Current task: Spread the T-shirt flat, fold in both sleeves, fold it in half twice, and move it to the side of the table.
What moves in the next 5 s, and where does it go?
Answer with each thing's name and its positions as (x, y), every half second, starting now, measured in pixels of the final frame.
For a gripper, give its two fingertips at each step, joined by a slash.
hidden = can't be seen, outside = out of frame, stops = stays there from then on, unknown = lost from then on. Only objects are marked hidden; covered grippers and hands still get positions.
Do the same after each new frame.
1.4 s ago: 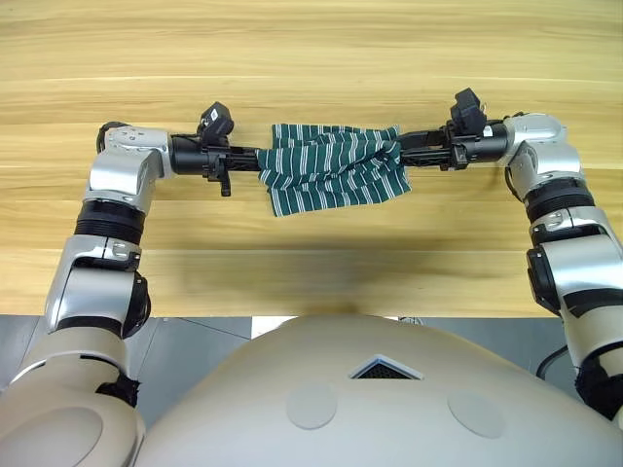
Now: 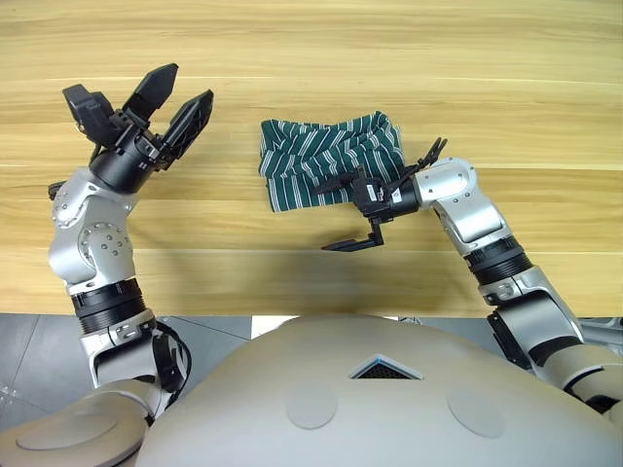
green striped T-shirt: (332, 161) (333, 159) (342, 124) (345, 115) (345, 115) (344, 114) (344, 113) (344, 113) (406, 103) (516, 95) (549, 99)
left gripper: (176, 64)/(211, 91) (219, 96)/(253, 134) (239, 118)/(269, 161) (281, 137)/(307, 180) (293, 143)/(318, 185) (295, 144)/(320, 186) (297, 145)/(321, 187) (295, 146)/(318, 187) (289, 147)/(313, 188) (250, 123)/(281, 156) (173, 79)/(219, 95)
right gripper: (321, 248)/(314, 191) (304, 212)/(306, 160) (311, 149)/(328, 107) (293, 121)/(311, 79) (294, 149)/(304, 103) (298, 129)/(312, 93) (303, 94)/(323, 72) (334, 115)/(348, 82) (405, 111)/(424, 81) (513, 93)/(542, 80) (534, 78)/(575, 71)

